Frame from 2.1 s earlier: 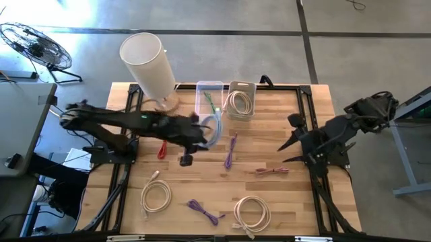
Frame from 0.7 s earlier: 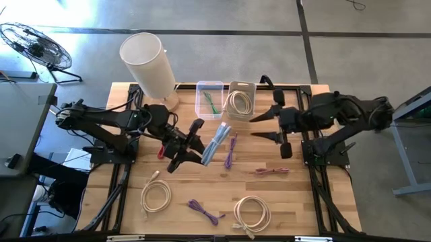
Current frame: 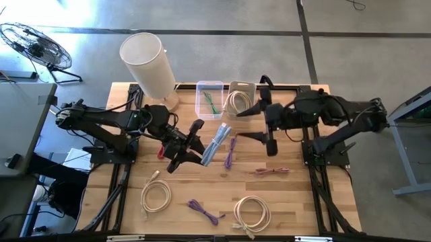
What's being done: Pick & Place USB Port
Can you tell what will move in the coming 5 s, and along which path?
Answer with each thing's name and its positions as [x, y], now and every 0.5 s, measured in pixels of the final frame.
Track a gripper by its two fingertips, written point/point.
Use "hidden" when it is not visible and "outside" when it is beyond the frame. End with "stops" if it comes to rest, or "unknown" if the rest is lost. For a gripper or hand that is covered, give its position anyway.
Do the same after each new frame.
coiled light blue cable: [215, 144] [215, 144] [217, 142] [218, 140] [224, 135] [251, 117] [249, 101] [245, 96] [242, 94] [239, 91] [239, 95]
robot's left gripper: [211, 161]/[208, 165] [211, 161]/[208, 165] [211, 161]/[208, 165] [215, 152]/[211, 160] [219, 141]/[213, 155] [214, 146]/[207, 160] [205, 145]/[198, 159] [202, 147]/[195, 160] stops
robot's right gripper: [238, 135]/[237, 119] [228, 141]/[224, 124] [222, 136]/[220, 123] [221, 125]/[221, 124] [229, 121]/[229, 121] [263, 104]/[263, 103] [262, 90]/[262, 90] [252, 86]/[252, 85] [253, 82]/[253, 82] [247, 85]/[248, 85] [246, 89]/[247, 89]

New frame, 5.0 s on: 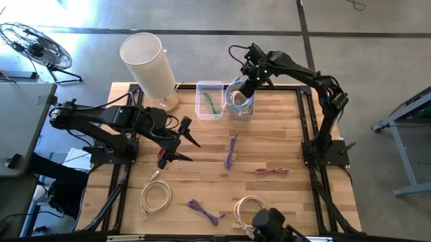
robot's left gripper: [200, 148]/[193, 160] [200, 148]/[193, 161] [200, 148]/[193, 161] [200, 149]/[192, 161] [199, 148]/[192, 161] [201, 144]/[194, 157] [201, 137]/[196, 150] [200, 131]/[196, 144] [186, 115]/[185, 129] [175, 107]/[175, 122] [170, 115]/[168, 129]
robot's right gripper: [246, 89]/[247, 89] [249, 96]/[249, 95] [245, 98]/[245, 98] [245, 98]/[248, 95] [246, 93]/[252, 88] [250, 87]/[254, 81] [259, 102]/[259, 93] [266, 126]/[261, 115] [281, 134]/[275, 122] [292, 137]/[286, 124] [283, 131]/[277, 118]

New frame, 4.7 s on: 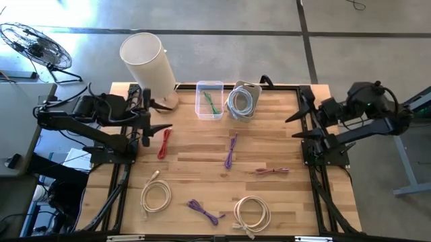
bundled pink cable: [271, 171] [271, 171] [271, 171] [271, 171] [271, 171] [271, 171] [271, 171] [271, 169] [265, 163] [250, 150] [238, 145]
robot's left gripper: [173, 110]/[173, 125] [164, 116]/[161, 130] [154, 114]/[151, 128] [158, 117]/[156, 131] [163, 119]/[160, 133] [163, 119]/[160, 133] [163, 119]/[160, 133] [163, 119]/[160, 133] [161, 117]/[160, 130] [176, 116]/[174, 130] [188, 118]/[186, 134]
robot's right gripper: [289, 136]/[283, 123] [280, 126]/[275, 113] [265, 140]/[263, 127] [272, 153]/[273, 142] [277, 167]/[278, 158] [276, 173]/[277, 165] [276, 173]/[275, 164] [273, 174]/[273, 166] [272, 168]/[272, 168] [251, 155]/[251, 154] [238, 139]/[238, 138]

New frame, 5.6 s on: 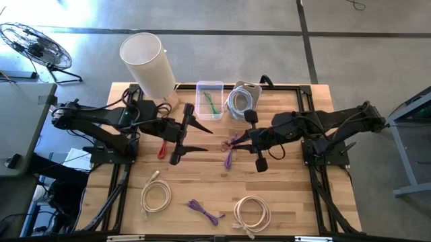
bundled pink cable: [228, 145] [224, 147] [220, 147] [219, 146] [217, 143] [210, 126] [203, 110] [204, 103] stops
robot's left gripper: [213, 134]/[209, 150] [222, 139]/[217, 154] [225, 138]/[221, 154] [230, 140]/[226, 154] [228, 147]/[228, 148] [224, 139]/[224, 140] [210, 107]/[210, 108] [213, 94]/[213, 94] [211, 89]/[211, 89] [212, 94]/[212, 94] [210, 93]/[211, 94]
robot's right gripper: [230, 146]/[230, 146] [225, 147]/[225, 147] [221, 146]/[221, 146] [221, 146]/[221, 146] [221, 146]/[221, 145] [229, 144]/[228, 133] [252, 141]/[252, 129] [260, 148]/[260, 137] [263, 151]/[263, 140] stops

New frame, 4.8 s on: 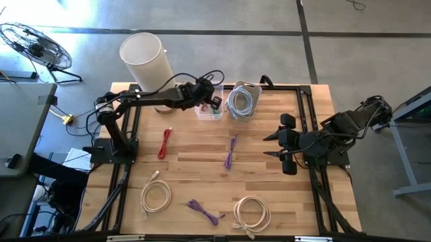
robot's left gripper: [210, 92]/[211, 93] [211, 95]/[212, 95] [211, 95]/[214, 97] [207, 94]/[214, 101] [205, 89]/[213, 96] [217, 89]/[223, 97] [223, 127]/[220, 136] [178, 148]/[179, 159] [160, 144]/[168, 153] stops

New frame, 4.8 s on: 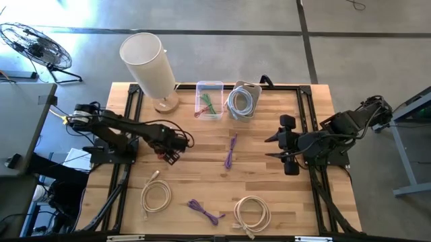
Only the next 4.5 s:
bundled red cable: [164, 144] [164, 144] [166, 146] [169, 148] [178, 145] [197, 132] [208, 113] [216, 91] [212, 90] [210, 96]
robot's left gripper: [158, 148]/[166, 155] [162, 144]/[169, 151] [161, 144]/[168, 152] [163, 149]/[167, 154] [166, 152]/[167, 153] [190, 142]/[190, 142] [218, 95]/[218, 95] [221, 93]/[221, 93] [212, 96]/[213, 96] [210, 99]/[211, 99]
robot's right gripper: [266, 154]/[265, 142] [266, 154]/[265, 143] [266, 154]/[265, 143] [266, 154]/[265, 143] [266, 154]/[265, 143] [266, 154]/[265, 143] [266, 155]/[266, 143] [270, 165]/[269, 153] [270, 173]/[268, 161] [271, 174]/[269, 162]

